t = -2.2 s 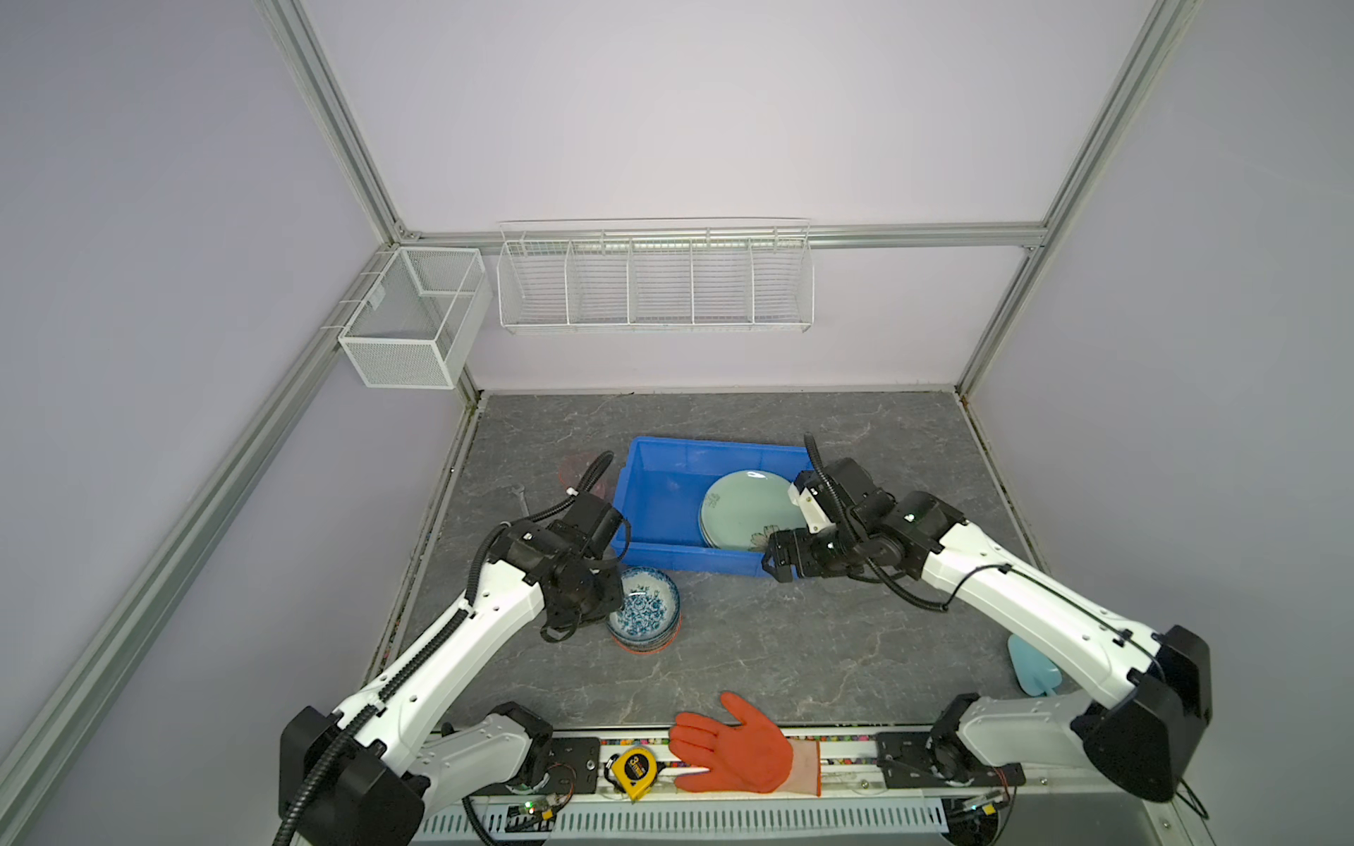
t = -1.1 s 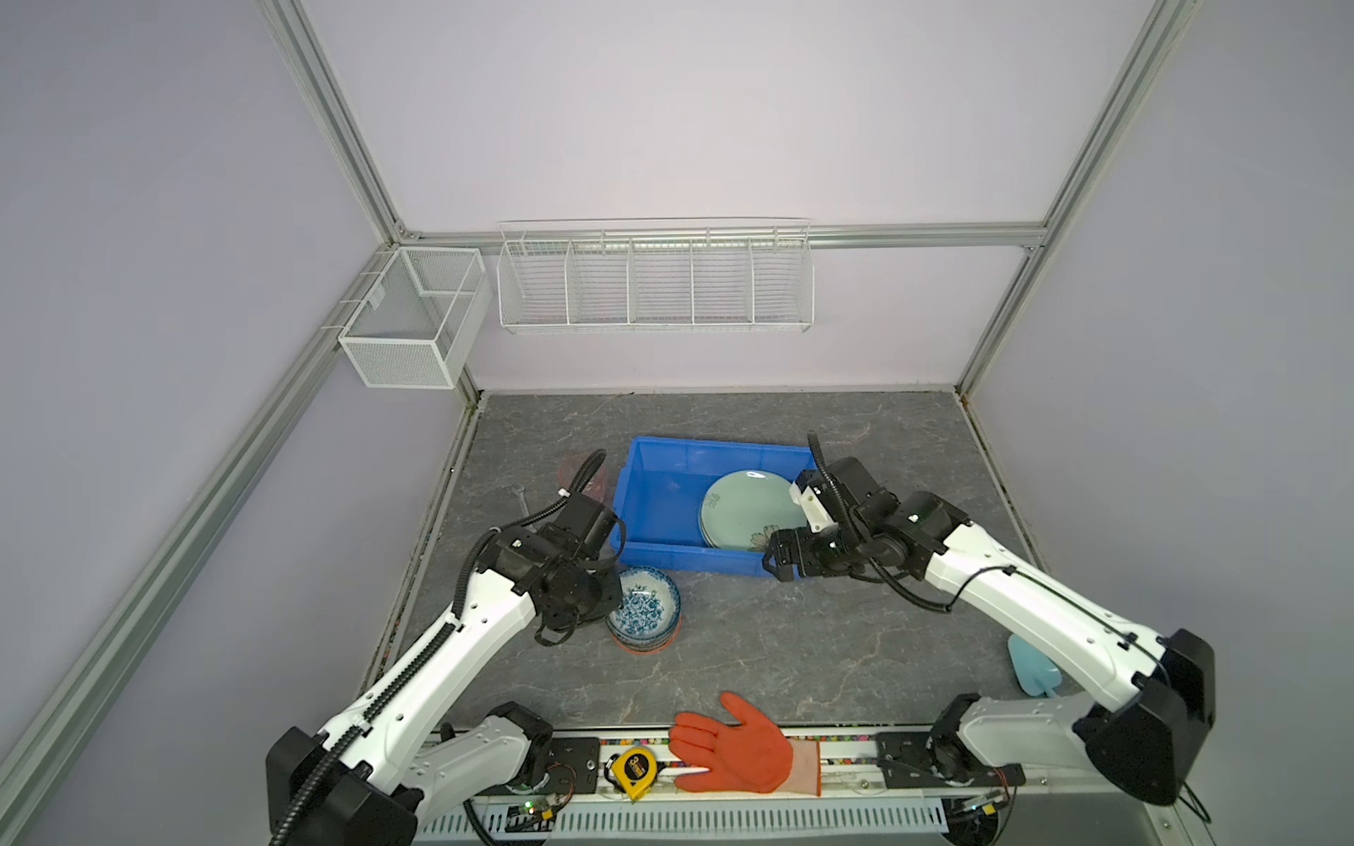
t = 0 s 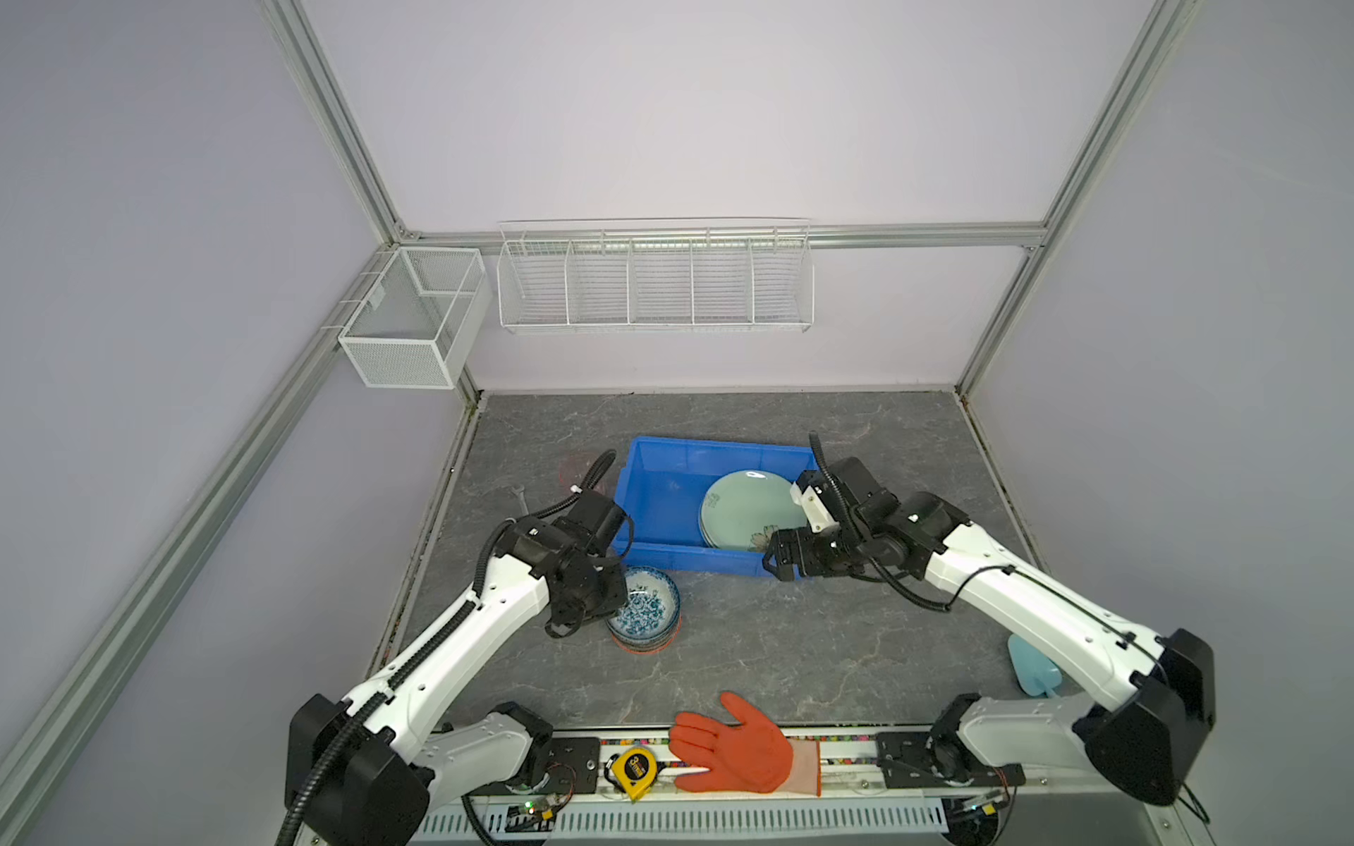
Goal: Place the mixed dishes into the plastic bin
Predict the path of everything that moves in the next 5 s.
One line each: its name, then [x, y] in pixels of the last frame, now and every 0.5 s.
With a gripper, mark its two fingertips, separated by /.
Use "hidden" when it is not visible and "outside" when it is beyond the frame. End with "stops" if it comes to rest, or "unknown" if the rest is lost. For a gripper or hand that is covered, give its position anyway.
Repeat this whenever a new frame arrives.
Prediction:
blue and white floral bowl: [643, 605] [642, 604] [643, 601] [647, 592] [657, 577] [672, 564] [682, 559] [686, 558] [688, 558] [692, 552] [688, 528]
robot's left gripper: [603, 613]/[614, 610] [605, 612]/[609, 611] [606, 611]/[608, 610] [610, 604]/[612, 604] [617, 585]/[619, 585] [640, 576]/[642, 575] [650, 567]/[652, 567] [653, 566]/[654, 565] [655, 567]/[656, 566] [636, 565]/[675, 553] [554, 553]/[609, 524]
robot's right gripper: [765, 564]/[813, 560] [765, 564]/[813, 561] [767, 564]/[815, 561] [767, 564]/[815, 561] [745, 565]/[793, 558] [700, 567]/[747, 553] [700, 564]/[731, 555] [705, 557]/[723, 551] [715, 547]/[719, 546] [718, 547]/[721, 546] [717, 513]/[721, 512]

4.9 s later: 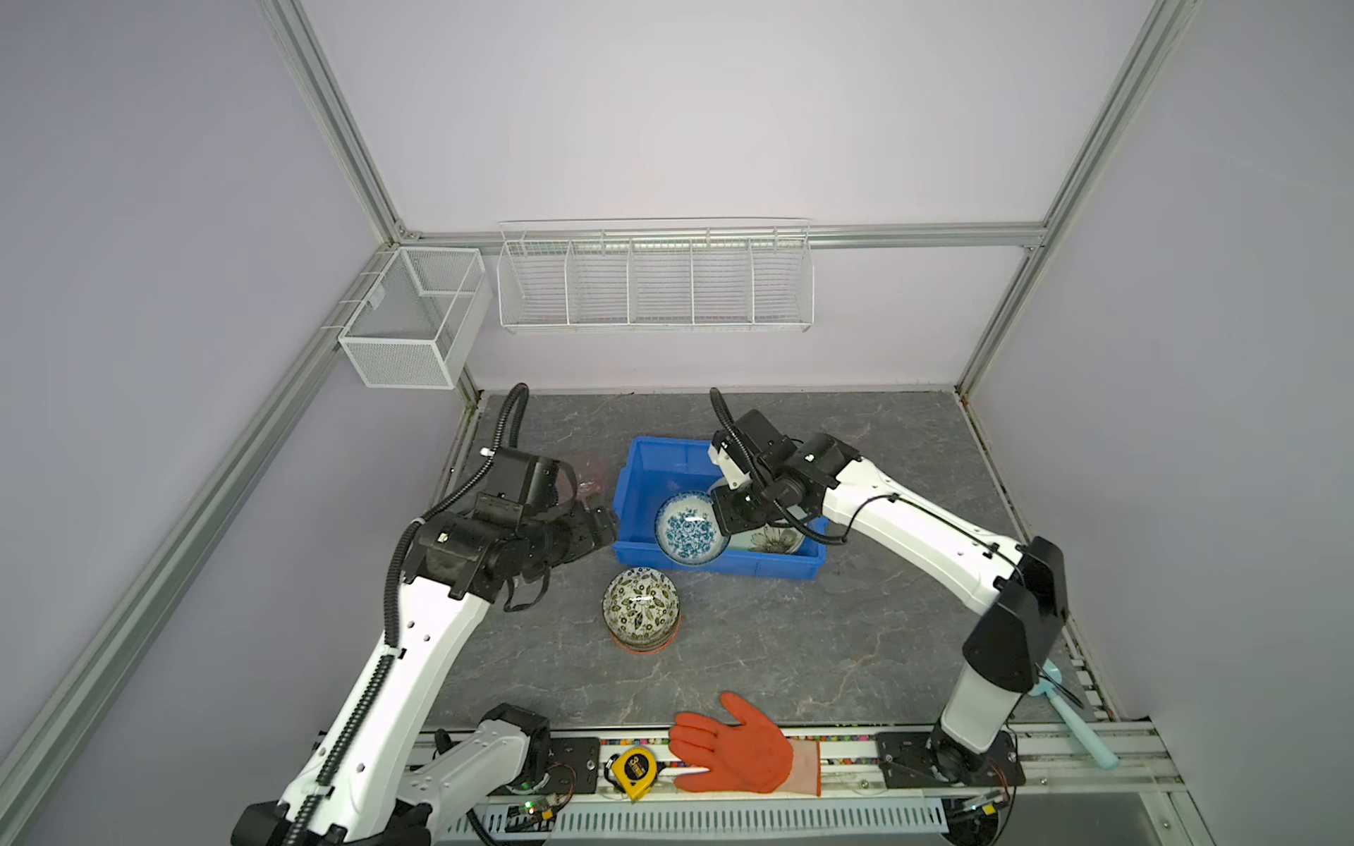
blue and white floral bowl: [692, 529] [675, 523] [659, 517] stops
robot's left gripper: [563, 549]/[617, 522] [558, 569]/[612, 540] [561, 577]/[613, 548] [561, 583]/[614, 554] [563, 587]/[615, 558] [564, 586]/[616, 557] [564, 588]/[617, 558] [557, 613]/[606, 590] [577, 622]/[607, 610] [589, 615]/[613, 605] [597, 612]/[617, 606]
robot's right gripper: [719, 520]/[723, 519] [692, 503]/[695, 502] [680, 508]/[683, 508] [683, 514]/[686, 513] [684, 518]/[687, 517] [681, 520]/[688, 519] [676, 506]/[694, 503] [683, 492]/[727, 483] [744, 526]/[791, 516] [766, 548]/[813, 540] [768, 544]/[814, 539]

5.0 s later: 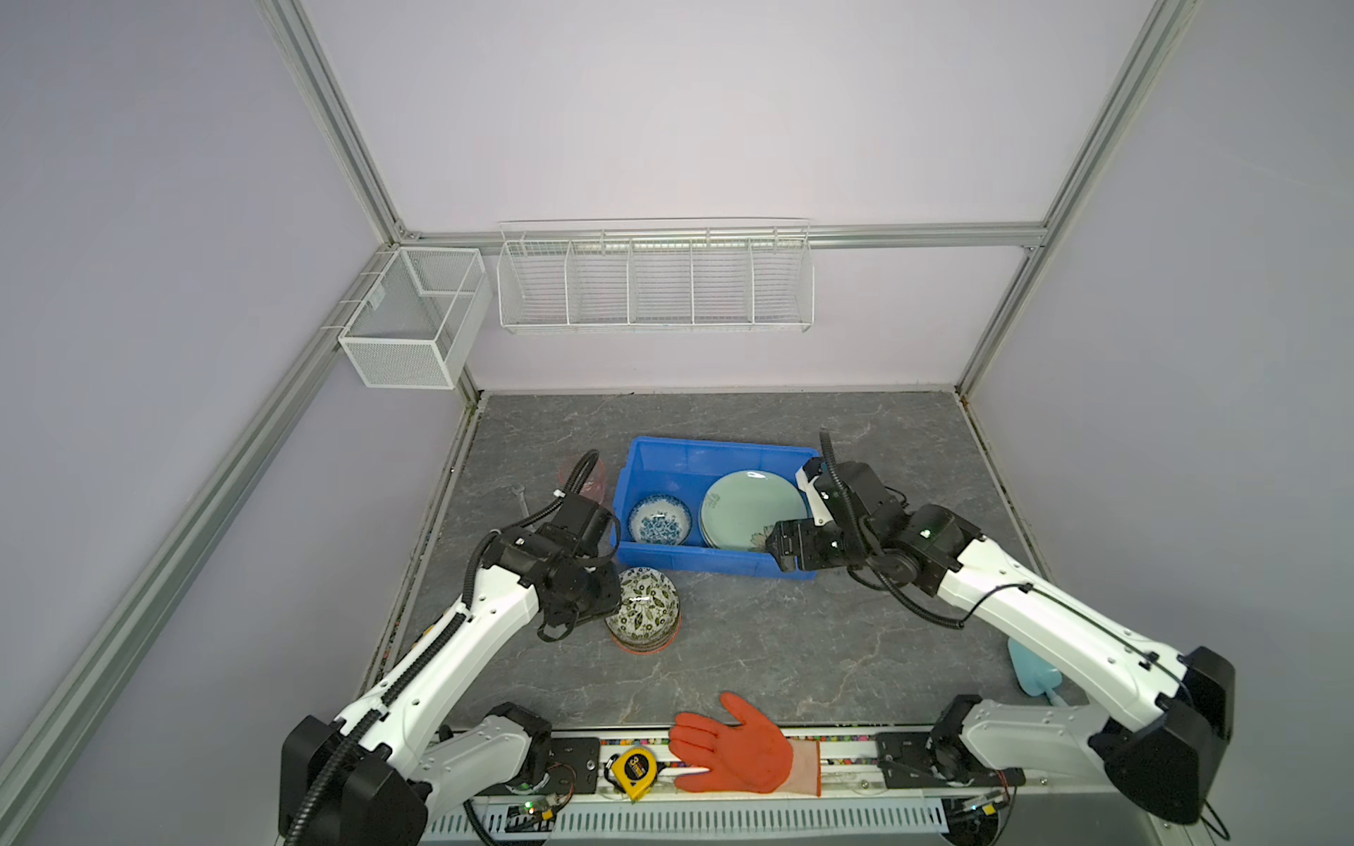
black and white leaf-patterned bowl: [641, 605] [641, 605] [643, 605] [641, 605] [648, 590] [660, 569] [685, 546] [705, 540] stops
robot's left gripper: [597, 612]/[617, 606] [605, 616]/[618, 612] [607, 615]/[612, 613] [607, 615]/[609, 614] [613, 603]/[614, 602] [622, 586]/[623, 585] [656, 556]/[658, 556] [673, 551]/[674, 551] stops
robot's right gripper: [768, 544]/[814, 539] [765, 544]/[812, 540] [766, 547]/[813, 543] [767, 549]/[814, 546] [769, 549]/[816, 546] [749, 545]/[797, 540] [728, 544]/[771, 534] [732, 540]/[764, 533] [732, 541]/[755, 536] [733, 538]/[745, 536] [739, 534]/[743, 533]

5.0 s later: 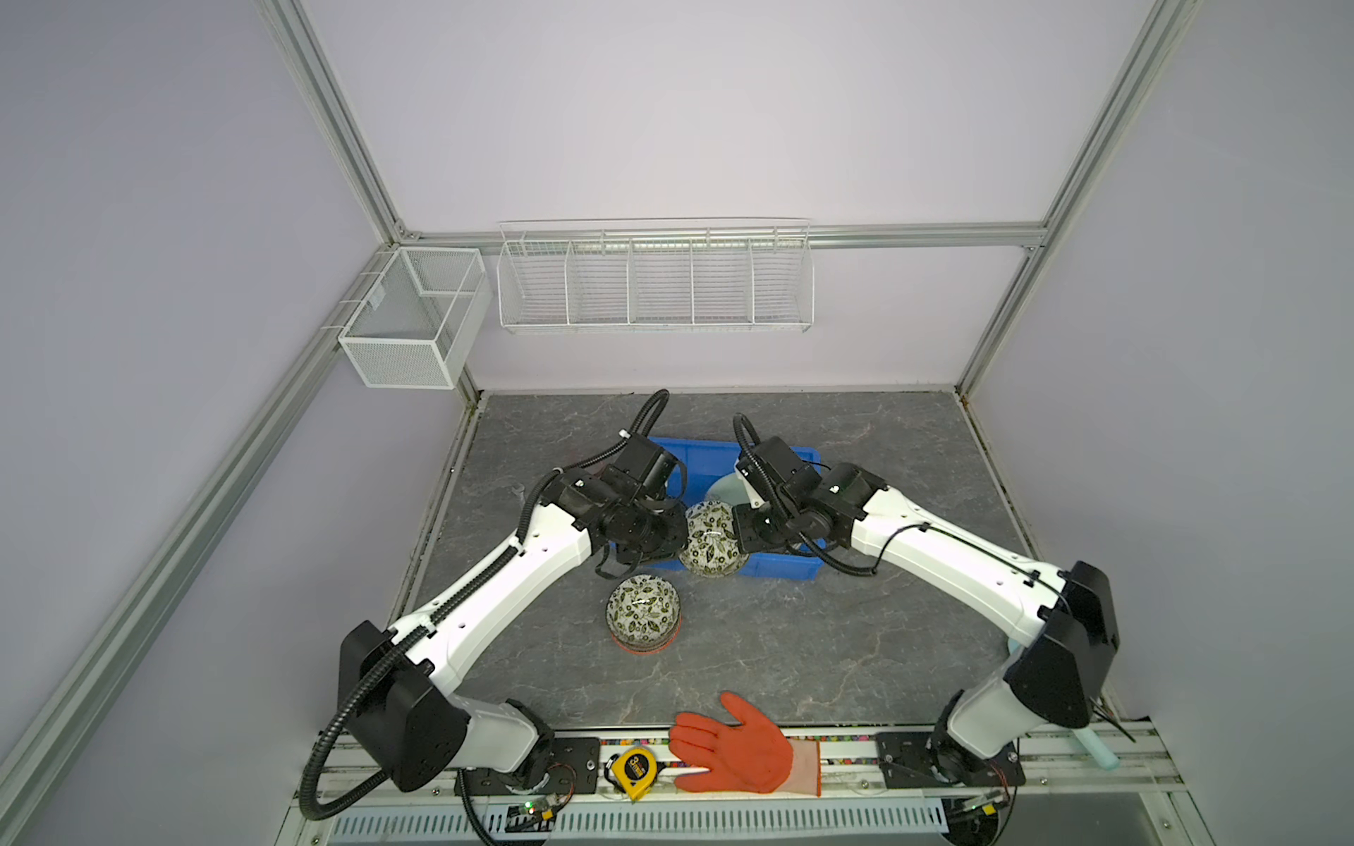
black and white leaf-patterned bowl: [713, 539] [707, 520] [674, 512] [657, 509] stops
robot's left gripper: [678, 549]/[682, 548] [633, 543]/[679, 531] [560, 541]/[609, 516] [560, 551]/[609, 526] [563, 553]/[611, 528] stops
robot's right gripper: [739, 534]/[743, 533] [734, 517]/[738, 516] [698, 506]/[701, 505] [679, 507]/[683, 507] [681, 510]/[684, 510] [682, 511]/[685, 510] [681, 512]/[685, 511] [678, 515]/[685, 514] [677, 515]/[686, 514] [677, 505]/[689, 503] [687, 514]/[691, 514]

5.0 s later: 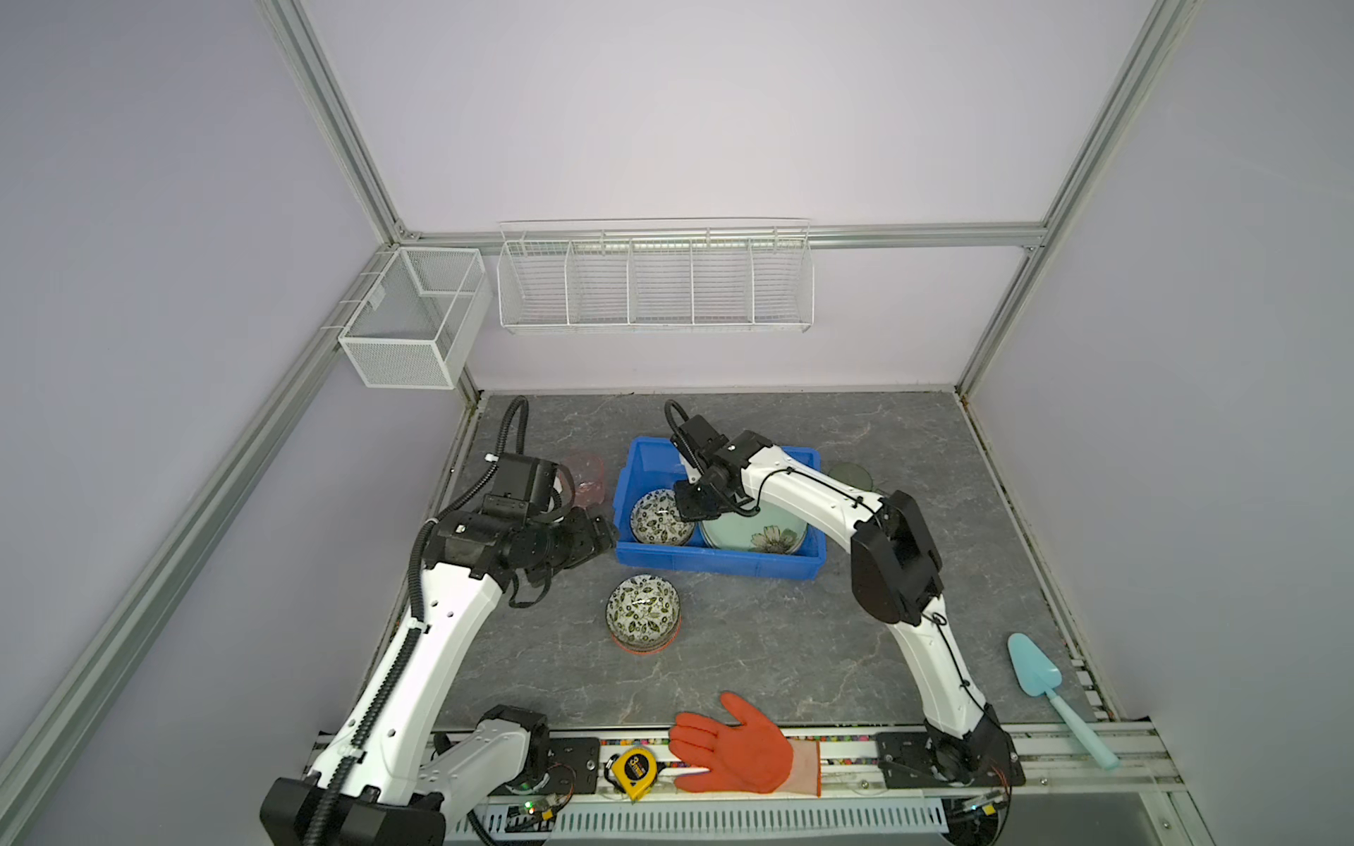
robot's left gripper: [569, 559]/[616, 534] [570, 559]/[617, 534] [570, 560]/[617, 535] [570, 560]/[617, 535] [570, 561]/[617, 536] [560, 609]/[614, 580] [586, 638]/[623, 618] [599, 630]/[624, 617] [605, 629]/[621, 621] stops
robot's right gripper: [688, 514]/[691, 514] [683, 514]/[689, 513] [676, 514]/[689, 514] [675, 501]/[693, 500] [685, 501]/[707, 500] [705, 503]/[750, 497] [742, 528]/[788, 521] [756, 544]/[802, 540] stops

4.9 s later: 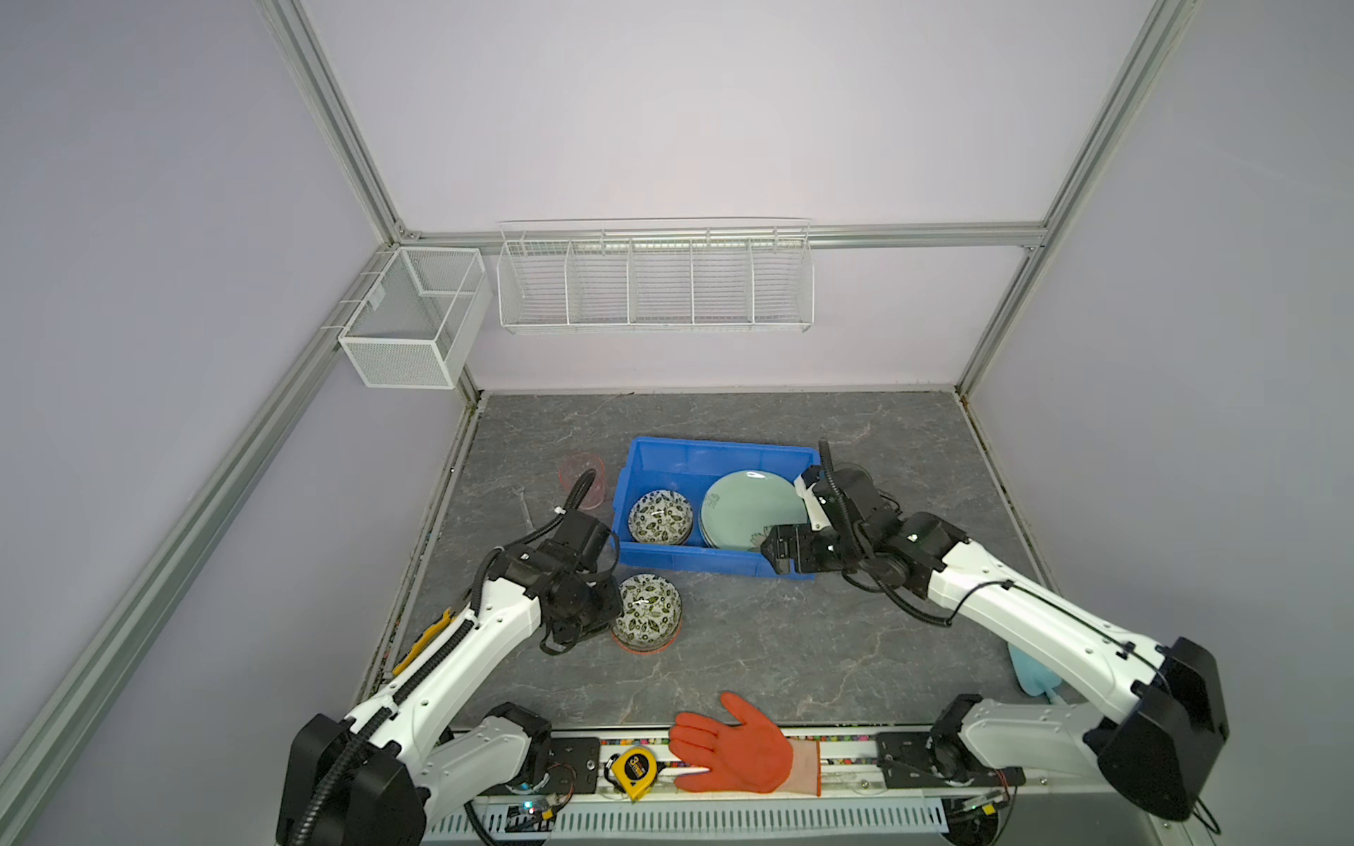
black and white leaf-patterned bowl: [647, 609] [645, 609] [645, 609] [645, 609] [645, 609] [644, 608] [644, 602] [648, 581] [660, 570] [671, 564] [676, 560]
robot's left gripper: [611, 625]/[612, 624] [609, 622]/[611, 621] [603, 623]/[614, 618] [603, 622]/[614, 618] [604, 619]/[613, 615] [607, 618]/[613, 616] [609, 616]/[611, 615] [610, 590]/[612, 589] [629, 577]/[630, 577] [639, 573]/[641, 572] [643, 569]/[645, 569]
robot's right gripper: [763, 549]/[810, 546] [758, 553]/[805, 551] [753, 559]/[800, 557] [753, 559]/[800, 557] [752, 560]/[799, 558] [752, 561]/[799, 559] [748, 560]/[795, 558] [737, 552]/[783, 549] [701, 551]/[742, 539] [697, 556]/[730, 545] [696, 554]/[718, 547]

